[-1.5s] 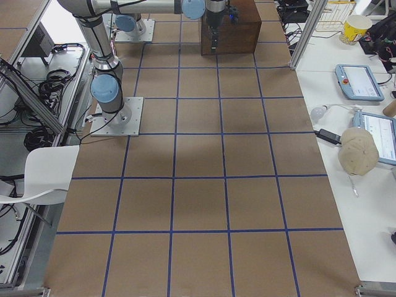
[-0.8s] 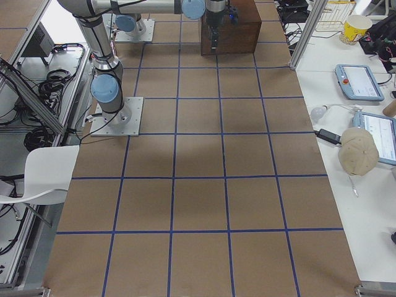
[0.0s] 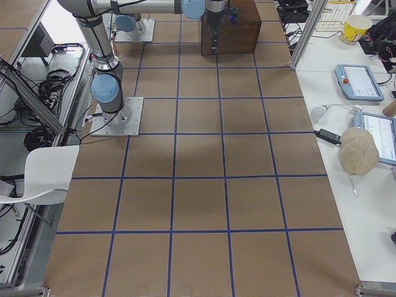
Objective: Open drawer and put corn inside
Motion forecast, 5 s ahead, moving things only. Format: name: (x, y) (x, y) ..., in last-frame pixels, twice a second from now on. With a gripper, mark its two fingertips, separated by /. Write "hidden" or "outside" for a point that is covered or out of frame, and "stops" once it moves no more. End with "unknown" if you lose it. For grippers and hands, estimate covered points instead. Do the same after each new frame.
robot's left gripper: outside/(204, 2) outside/(204, 2) outside/(205, 2) outside/(206, 1) outside outside outside outside/(216, 3) (216, 4)/(216, 9) (215, 7)/(215, 12) (215, 9)/(216, 13)

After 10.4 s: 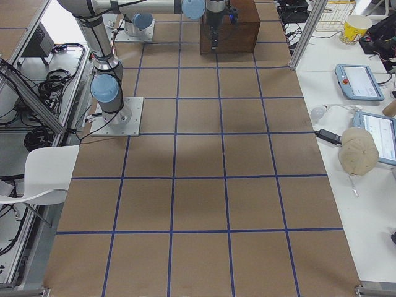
robot's left gripper: (212, 7)/(213, 10) (212, 5)/(213, 8) (212, 2)/(214, 5) outside outside outside/(203, 1) outside/(200, 2) (210, 4)/(200, 5) (209, 7)/(199, 8) (210, 10)/(200, 11) (210, 11)/(200, 12)

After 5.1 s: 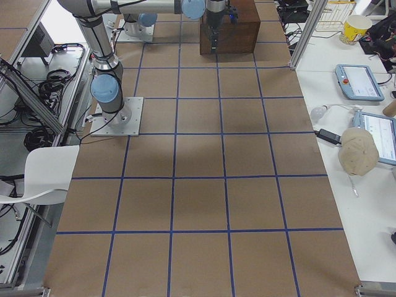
robot's left gripper: (209, 11)/(200, 12) (208, 13)/(203, 13) (207, 13)/(204, 13) (208, 10)/(205, 11) (209, 3)/(206, 3) outside outside outside outside outside/(214, 2) (214, 3)/(214, 5)

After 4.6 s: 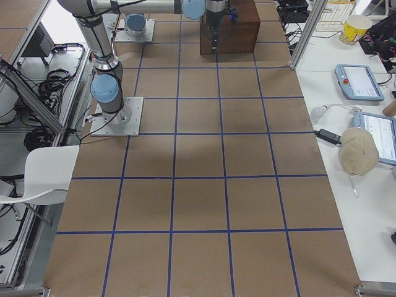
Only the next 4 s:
robot's left gripper: (213, 1)/(214, 2) (214, 3)/(214, 5) outside/(216, 5) outside/(216, 3) outside outside/(206, 3) outside/(199, 3) outside outside

